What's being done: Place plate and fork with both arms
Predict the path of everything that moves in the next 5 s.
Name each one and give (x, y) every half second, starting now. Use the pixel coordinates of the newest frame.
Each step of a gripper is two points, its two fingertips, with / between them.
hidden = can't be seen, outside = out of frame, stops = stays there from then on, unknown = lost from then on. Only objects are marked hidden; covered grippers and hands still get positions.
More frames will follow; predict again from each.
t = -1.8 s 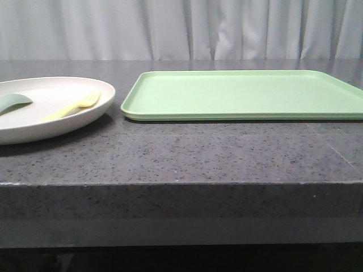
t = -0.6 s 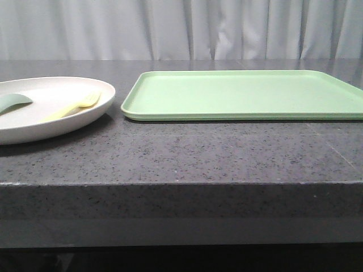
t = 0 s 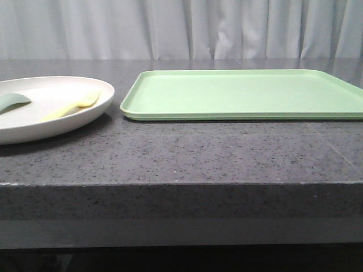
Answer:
cream round plate: (37, 109) (37, 109) (37, 109) (37, 109) (37, 109) (36, 109) (35, 108) (38, 96) (44, 78) (92, 64) (186, 64)
yellow plastic fork: (70, 109) (70, 109) (70, 109) (70, 109) (70, 109) (69, 109) (68, 108) (72, 98) (78, 82) (127, 70) (221, 69)
grey-green spoon: (5, 105) (5, 105) (5, 105) (5, 105) (4, 105) (4, 105) (3, 104) (6, 92) (12, 73) (61, 61) (156, 63)
robot's left gripper: outside outside outside outside outside outside outside outside outside (11, 55)/(13, 54) (130, 59)/(131, 58)

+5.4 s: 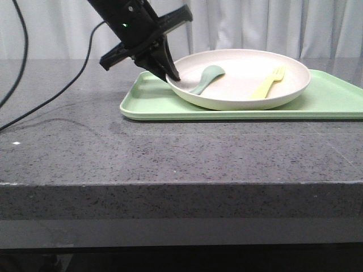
cream round plate: (238, 79) (248, 82) (248, 86) stops
yellow plastic fork: (268, 83) (278, 84) (278, 88) (278, 88) (278, 88) (278, 88) (278, 88) (278, 88) (278, 88) (276, 88) (273, 87)
grey-green spoon: (206, 79) (216, 82) stops
robot's left gripper: (171, 76)/(173, 75) (181, 82)/(182, 81) (176, 72)/(194, 62) (182, 23)/(183, 22) (168, 16)/(168, 16) (72, 6)/(72, 6) outside outside stops
robot's right gripper: outside outside outside outside outside outside outside outside (280, 27)/(323, 37) (252, 77)/(290, 85) (256, 82)/(290, 88)

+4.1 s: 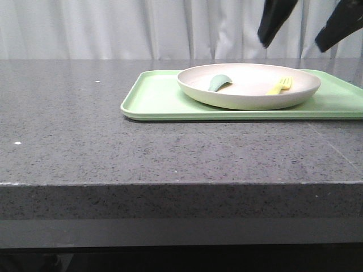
yellow plastic fork: (278, 88) (275, 87) (272, 87) (270, 86) (308, 84) (337, 85) (334, 94) stops
robot's right gripper: (273, 35)/(315, 44) (254, 81)/(292, 88) (259, 83)/(286, 88) (268, 84)/(274, 85) (312, 50)/(318, 51) (333, 85)/(340, 86) (337, 56)/(356, 57) outside outside outside outside

